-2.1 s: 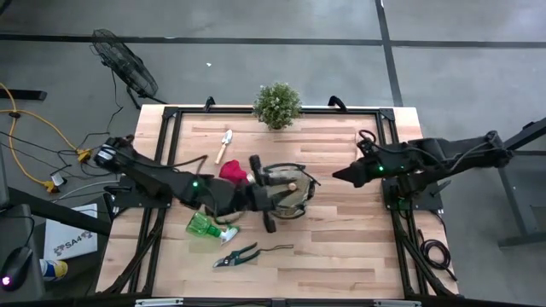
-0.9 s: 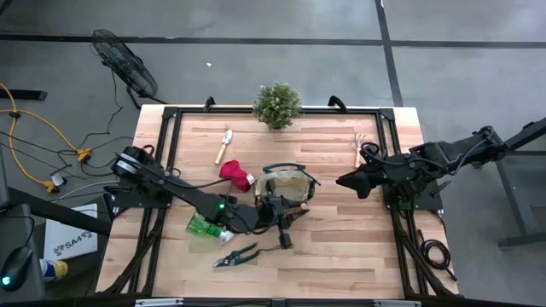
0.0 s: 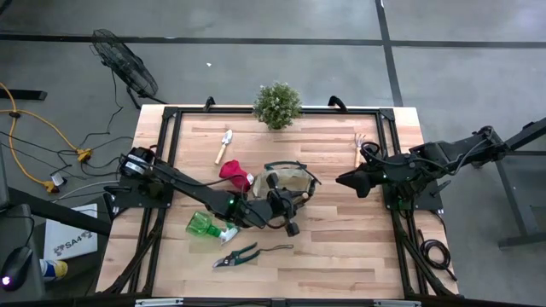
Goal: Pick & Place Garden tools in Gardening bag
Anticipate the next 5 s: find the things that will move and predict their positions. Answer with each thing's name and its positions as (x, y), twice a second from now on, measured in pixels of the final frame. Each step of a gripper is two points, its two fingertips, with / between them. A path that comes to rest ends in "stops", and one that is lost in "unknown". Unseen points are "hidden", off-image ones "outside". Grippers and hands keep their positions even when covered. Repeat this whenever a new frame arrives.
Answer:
wooden-handled garden tool: (301, 197) hidden hidden hidden hidden (282, 198) stops
robot's left gripper: (307, 192)/(309, 196) (305, 188)/(307, 192) (306, 186)/(308, 189) (304, 185)/(307, 191) (299, 175)/(302, 181) (265, 154)/(269, 159) (226, 150)/(231, 153) (210, 147)/(221, 152) (209, 153)/(219, 157) (214, 158)/(224, 164) (209, 161)/(219, 166)

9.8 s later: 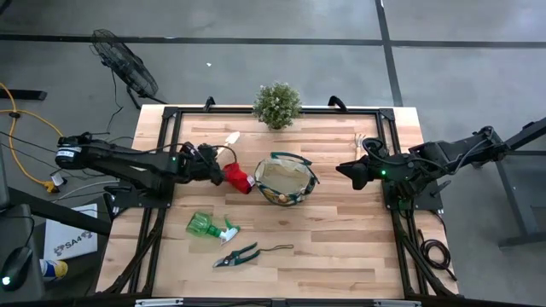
small trowel with wooden handle: (226, 145) (229, 142) (239, 149) (249, 157) (256, 167) (258, 181) (264, 191) (273, 192) stops
robot's left gripper: (213, 155)/(216, 157) (215, 150)/(217, 152) (220, 149)/(222, 151) (235, 160)/(238, 162) (235, 172)/(237, 174) (236, 190)/(239, 193) (239, 192)/(241, 194) (244, 193)/(246, 195) (241, 190)/(243, 193) (243, 185)/(246, 187) (240, 191)/(243, 193)

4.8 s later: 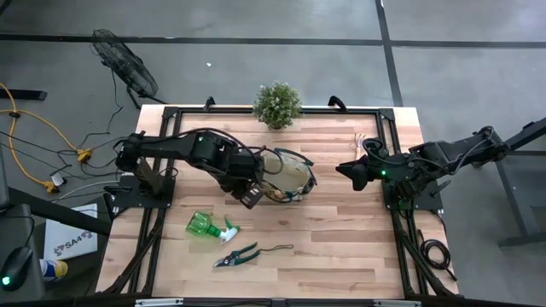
small trowel with wooden handle: (272, 191) (274, 191) (276, 190) (274, 183) (270, 178) stops
wooden-handled garden tool: (279, 195) (278, 194) (275, 190) (273, 184) stops
robot's left gripper: (241, 190)/(244, 192) (240, 191)/(243, 193) (246, 185)/(248, 187) (249, 176)/(251, 178) (249, 168)/(253, 171) (249, 159)/(253, 163) (252, 163)/(253, 165) (239, 160)/(239, 160) (228, 168)/(228, 168) (215, 168)/(215, 168) (214, 171)/(214, 171)

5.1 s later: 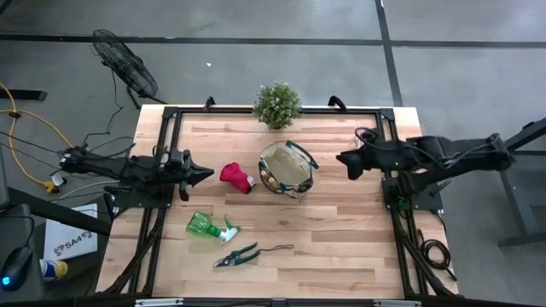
robot's left gripper: (214, 172)/(214, 172) (211, 171)/(211, 171) (209, 170)/(209, 170) (210, 170)/(210, 170) (211, 168)/(211, 168) (210, 160)/(210, 163) (211, 160)/(211, 165) (212, 164)/(213, 169) (213, 167)/(213, 172) stops
robot's right gripper: (336, 157)/(340, 154) (352, 143)/(358, 143) (349, 145)/(355, 144) (339, 154)/(346, 152) (339, 154)/(345, 153) (340, 155)/(346, 154) (326, 163)/(332, 161) (322, 171)/(324, 164) (315, 172)/(315, 165) (313, 171)/(314, 165) (316, 170)/(316, 169)

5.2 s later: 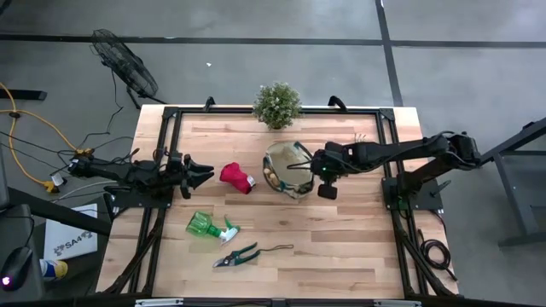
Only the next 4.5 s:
small trowel with wooden handle: (270, 172) (284, 163) (291, 161) (297, 160) stops
gardening bag with green handles: (289, 170) (302, 173) (307, 177) (311, 181) stops
wooden-handled garden tool: (274, 178) (283, 167) (288, 166) stops
robot's right gripper: (318, 175)/(318, 175) (321, 198)/(321, 198) (319, 207)/(319, 207) (321, 211)/(321, 211) (321, 207)/(321, 205) (322, 209)/(326, 202) (326, 176)/(333, 170) (348, 136)/(359, 135) (349, 133)/(361, 134) (349, 143)/(361, 144)

